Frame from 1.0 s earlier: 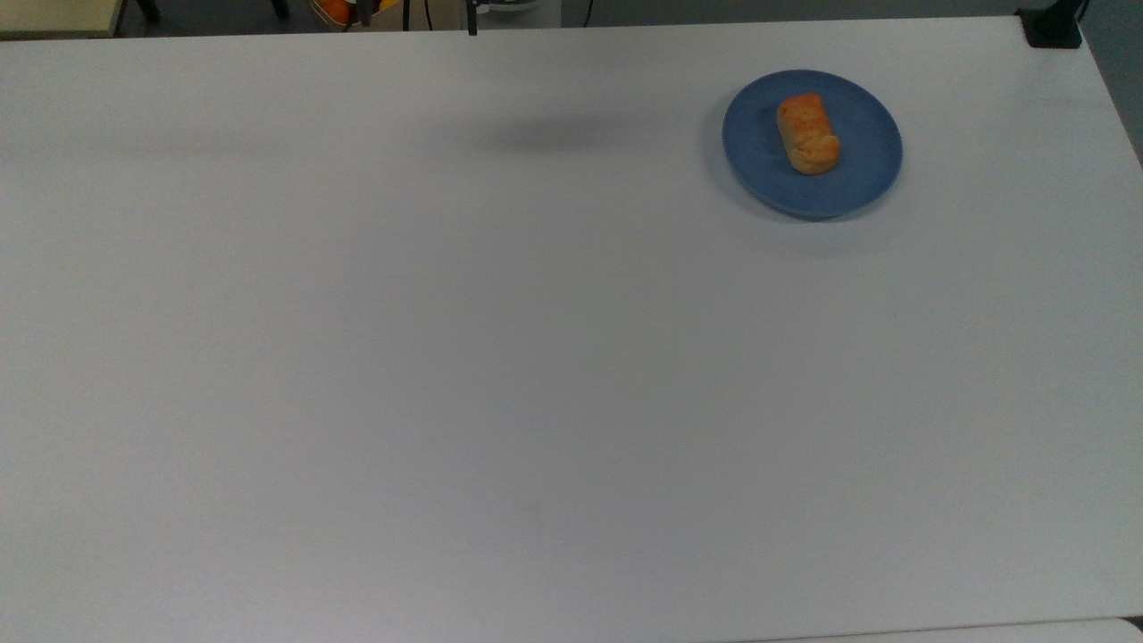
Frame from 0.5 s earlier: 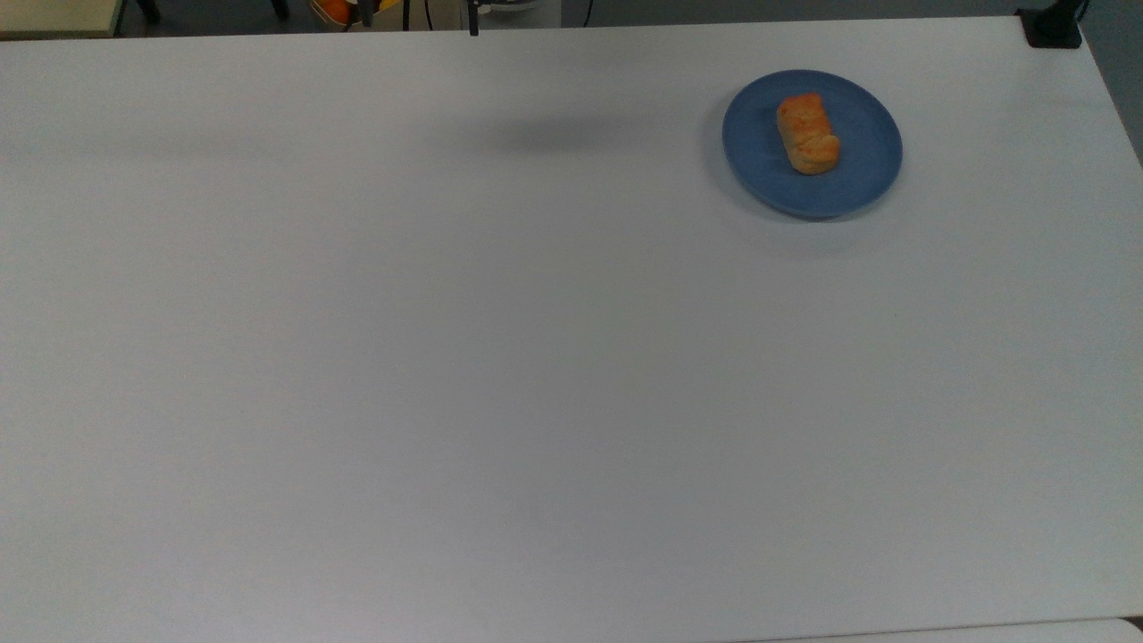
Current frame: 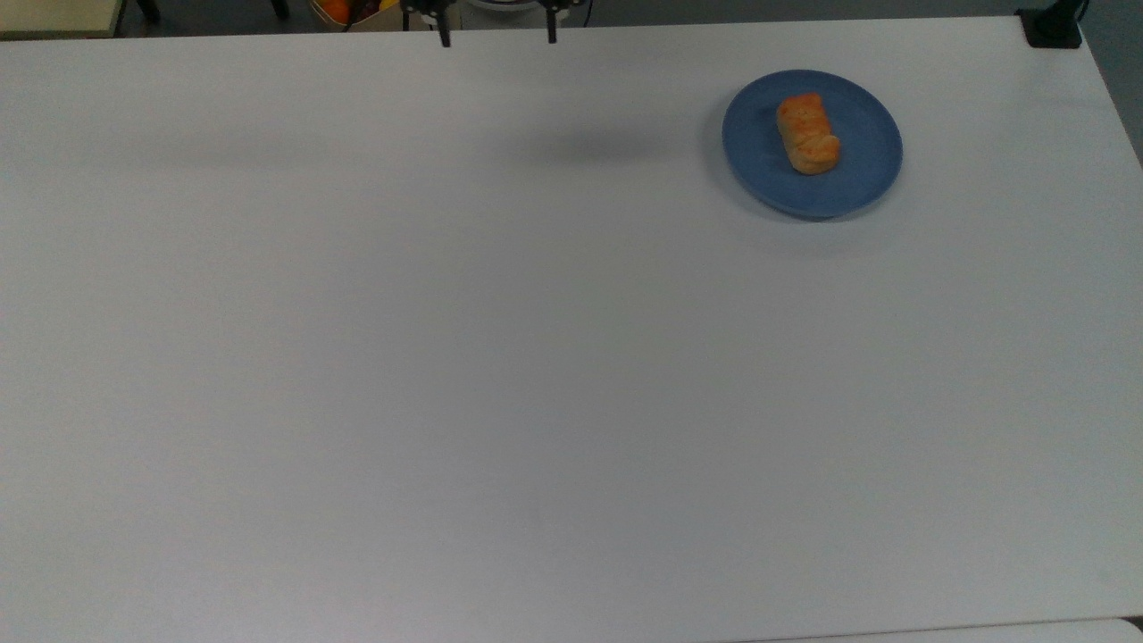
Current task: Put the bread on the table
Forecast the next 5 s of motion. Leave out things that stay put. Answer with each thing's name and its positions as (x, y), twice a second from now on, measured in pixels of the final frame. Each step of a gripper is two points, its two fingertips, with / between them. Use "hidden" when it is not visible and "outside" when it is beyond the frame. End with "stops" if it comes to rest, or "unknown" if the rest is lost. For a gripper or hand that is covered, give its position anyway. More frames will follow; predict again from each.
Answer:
golden-brown bread: (807, 134) (807, 134) (807, 134) (807, 134) (807, 134) (807, 134) (807, 134) (809, 135) (827, 131) (842, 156) (833, 259)
gripper: (452, 41)/(548, 37) (616, 62)/(708, 52) (743, 62)/(826, 51) (782, 78)/(856, 74) (772, 116)/(842, 116) (778, 118)/(844, 118) (785, 127)/(839, 127) (791, 130)/(830, 130) (805, 129)/(831, 128) (841, 143)/(871, 142) (815, 266)/(847, 264)

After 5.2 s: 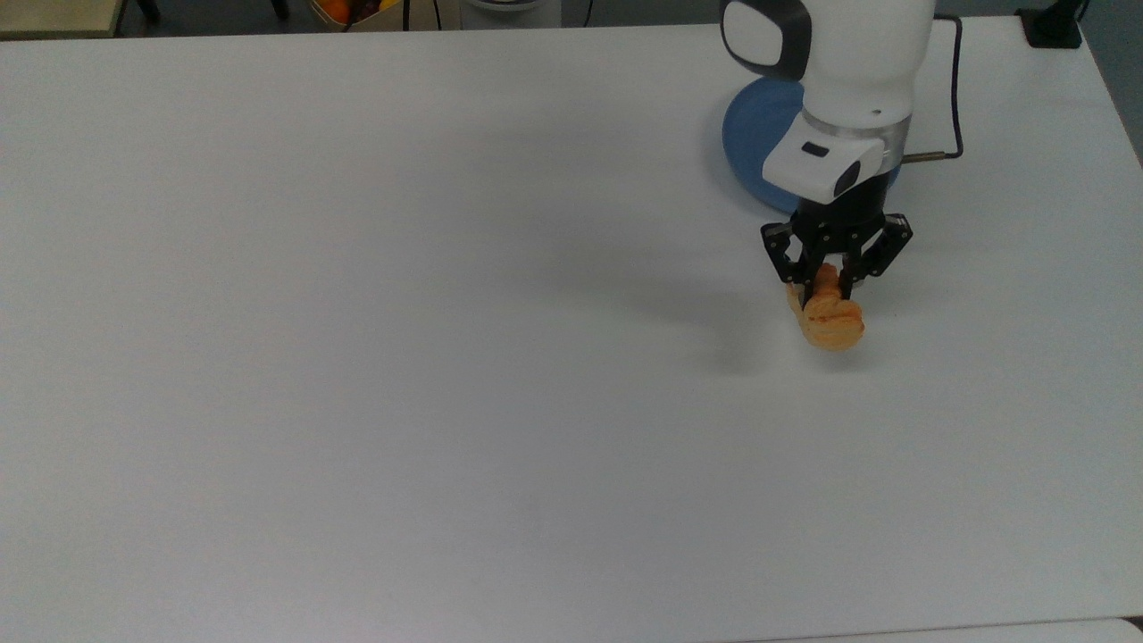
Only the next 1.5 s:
golden-brown bread: (825, 307) (811, 334) stops
gripper: (807, 304)/(840, 302) (791, 330)/(829, 328) (779, 334)/(860, 328) (689, 296)/(777, 298)

